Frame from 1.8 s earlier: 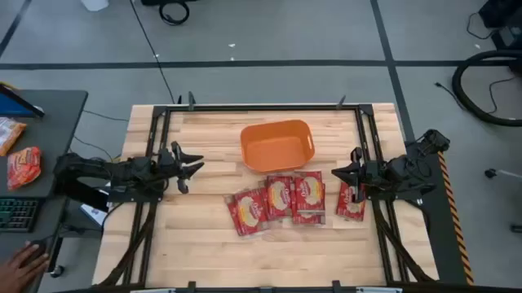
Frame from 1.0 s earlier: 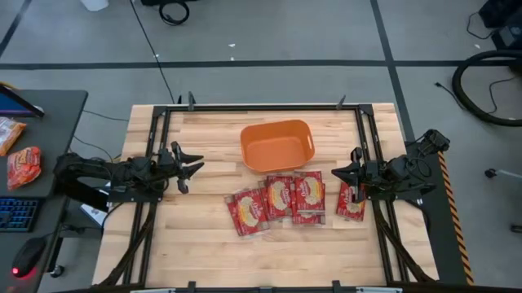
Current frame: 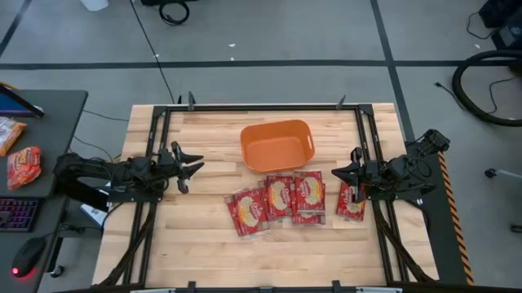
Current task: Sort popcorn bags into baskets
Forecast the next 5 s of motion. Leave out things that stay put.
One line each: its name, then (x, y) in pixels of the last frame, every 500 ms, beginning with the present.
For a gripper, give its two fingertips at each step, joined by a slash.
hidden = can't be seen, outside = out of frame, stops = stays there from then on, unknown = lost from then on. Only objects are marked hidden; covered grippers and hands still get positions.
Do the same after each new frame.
red popcorn bag: (251, 212) (251, 212) (251, 212) (251, 212) (251, 212) (251, 212) (251, 212) (251, 212) (253, 211) (257, 210) (266, 184)
robot's left gripper: (204, 157)/(205, 163) (204, 157)/(205, 163) (204, 164)/(203, 170) (214, 181)/(212, 188) (226, 195)/(224, 206) (235, 200)/(233, 212) (239, 205)/(235, 215) (241, 205)/(236, 213) (243, 207)/(240, 211) (244, 208)/(244, 208) (259, 181)/(259, 181)
robot's right gripper: (331, 172)/(331, 171) (332, 169)/(332, 168) (343, 148)/(343, 147) (341, 149)/(341, 147) (322, 161)/(322, 159) (313, 167)/(314, 161) (305, 179)/(306, 173) (300, 183)/(300, 177) stops

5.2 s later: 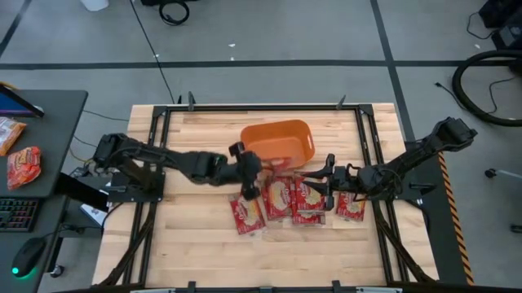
orange basket: (277, 146) (277, 146) (277, 146) (277, 146) (277, 146) (277, 146) (277, 146) (277, 144) (275, 138) (274, 133) (274, 133)
red popcorn bag: (270, 167) (262, 152) (270, 155) (273, 155) (273, 155) (273, 155) (273, 155) (273, 154) (272, 149) (272, 144) (272, 144)
red popcorn bag: (281, 195) (281, 195) (281, 195) (281, 195) (281, 195) (282, 193) (284, 189) (283, 178) (278, 157) (272, 137) (268, 142)
robot's left gripper: (261, 166)/(262, 167) (263, 146)/(263, 147) (263, 146)/(265, 150) (277, 183)/(274, 190) (274, 190)/(268, 198) (274, 193)/(270, 199) (272, 196)/(271, 196) (273, 171)/(273, 172) (275, 164)/(275, 165) (267, 135)/(267, 135) (270, 141)/(272, 147)

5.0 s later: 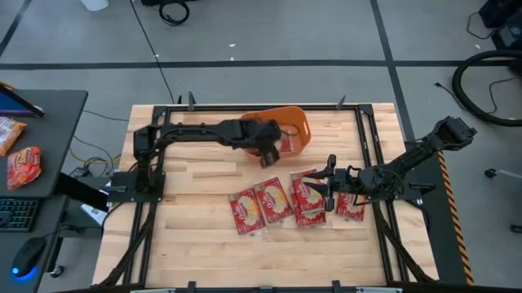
red popcorn bag: (273, 200) (273, 200) (273, 200) (273, 200) (275, 197) (282, 179) (276, 150) (270, 142) stops
robot's left gripper: (270, 141)/(272, 147) (265, 190)/(261, 199) (267, 199)/(260, 208) (265, 197)/(261, 202) (263, 198)/(262, 199) (267, 179)/(267, 179) (260, 141)/(260, 141) (264, 146)/(266, 151) (254, 202)/(250, 209) (236, 204)/(230, 213) (236, 204)/(233, 209)

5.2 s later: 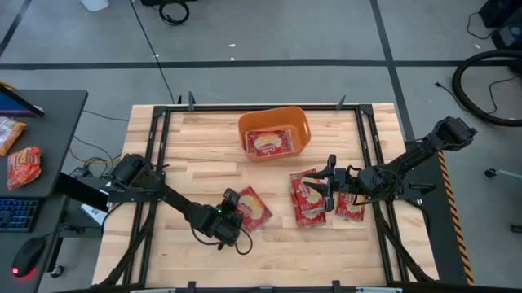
red popcorn bag: (250, 210) (261, 176) (270, 147) (270, 141) stops
red popcorn bag: (308, 191) (308, 191) (308, 191) (308, 191) (308, 191) (308, 191) (296, 190) (276, 185) (272, 184) (271, 180) (269, 174)
red popcorn bag: (308, 205) (308, 205) (308, 205) (308, 205) (308, 205) (308, 205) (300, 207) (294, 208) (293, 208) stops
robot's left gripper: (236, 205)/(236, 206) (250, 187)/(250, 188) (251, 148)/(251, 148) (257, 144)/(258, 147) (274, 167)/(272, 176) (287, 182)/(283, 191) (287, 183)/(282, 191) (278, 187)/(273, 195) (278, 192)/(279, 203) (275, 191)/(277, 202) (262, 186)/(262, 187)
robot's right gripper: (303, 182)/(304, 176) (303, 182)/(304, 176) (303, 182)/(304, 175) (303, 182)/(304, 176) (311, 185)/(313, 180) (325, 193)/(328, 186) (311, 199)/(312, 192) (317, 198)/(319, 190) (310, 193)/(313, 186) (308, 195)/(311, 188) (308, 200)/(310, 192)

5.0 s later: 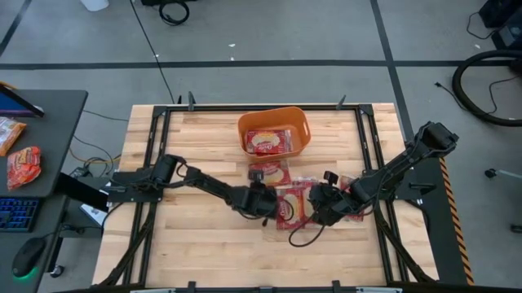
red popcorn bag: (269, 174) (270, 177) (277, 159) (274, 150) (270, 140) stops
red popcorn bag: (290, 208) (289, 209) (289, 209) (289, 209) (289, 209) (285, 209) (279, 208) (272, 208) (269, 207) (266, 206) (272, 162)
red popcorn bag: (306, 200) (306, 200) (306, 200) (306, 200) (306, 200) (304, 199) (301, 197) (297, 195) stops
robot's left gripper: (262, 186)/(262, 187) (263, 183)/(263, 183) (270, 160)/(270, 160) (266, 128)/(266, 128) (276, 162)/(274, 170) (276, 196)/(272, 204) (254, 202)/(251, 211) (253, 204)/(250, 212) (258, 202)/(254, 209) (256, 205)/(256, 205) (260, 167)/(260, 167)
robot's right gripper: (308, 200)/(310, 192) (307, 198)/(310, 190) (307, 198)/(309, 190) (307, 198)/(309, 191) (308, 201)/(310, 193) (312, 208)/(314, 201) (298, 211)/(299, 204) (286, 205)/(287, 197) (297, 202)/(298, 194) (302, 203)/(304, 195) (309, 199)/(311, 191)

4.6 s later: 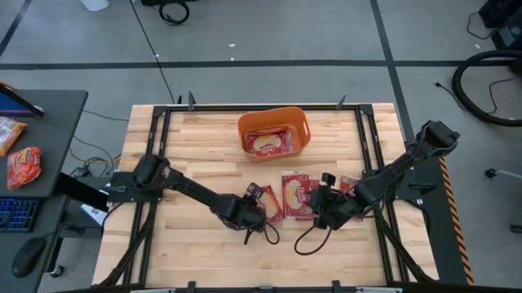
red popcorn bag: (266, 206) (273, 151) (272, 144) (270, 140) stops
red popcorn bag: (296, 195) (297, 195) (297, 195) (297, 195) (297, 195) (295, 195) (280, 198) (263, 203) (263, 203) (264, 203) (266, 199)
red popcorn bag: (308, 199) (308, 199) (308, 199) (308, 199) (308, 199) (307, 199) (299, 203) (290, 210) stops
robot's left gripper: (254, 202)/(254, 203) (258, 157)/(258, 157) (257, 132)/(257, 133) (261, 139)/(263, 147) (271, 177)/(270, 186) (273, 186)/(270, 196) (266, 189)/(262, 198) (255, 199)/(250, 207) (253, 198)/(247, 204) (256, 200)/(251, 205) (255, 201)/(255, 202)
robot's right gripper: (305, 202)/(306, 194) (309, 200)/(312, 191) (309, 199)/(311, 191) (313, 206)/(315, 198) (317, 210)/(318, 202) (312, 203)/(313, 195) (292, 203)/(293, 195) (290, 209)/(289, 201) stops

